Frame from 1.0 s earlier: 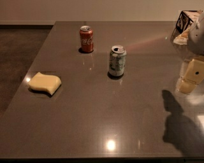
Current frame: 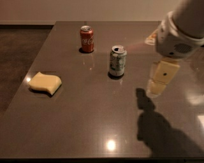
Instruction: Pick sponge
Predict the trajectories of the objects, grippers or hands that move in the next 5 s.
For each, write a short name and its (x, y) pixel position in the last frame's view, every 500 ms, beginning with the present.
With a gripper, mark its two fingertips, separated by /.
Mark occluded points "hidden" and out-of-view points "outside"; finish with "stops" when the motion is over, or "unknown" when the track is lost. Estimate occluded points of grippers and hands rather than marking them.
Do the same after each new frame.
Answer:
yellow sponge: (45, 83) (45, 83) (45, 83) (45, 83) (45, 83) (45, 83) (45, 83) (44, 82) (41, 77) (37, 70) (35, 65)
robot gripper: (152, 96)/(151, 77) (115, 94)/(117, 75) (82, 90)/(85, 71) (59, 93)/(64, 73) (47, 97)/(53, 76) (41, 100)/(48, 78) (39, 99)/(46, 79) (41, 91)/(45, 79) (40, 84)/(43, 74) (39, 77)/(41, 68) (39, 73)/(41, 63)

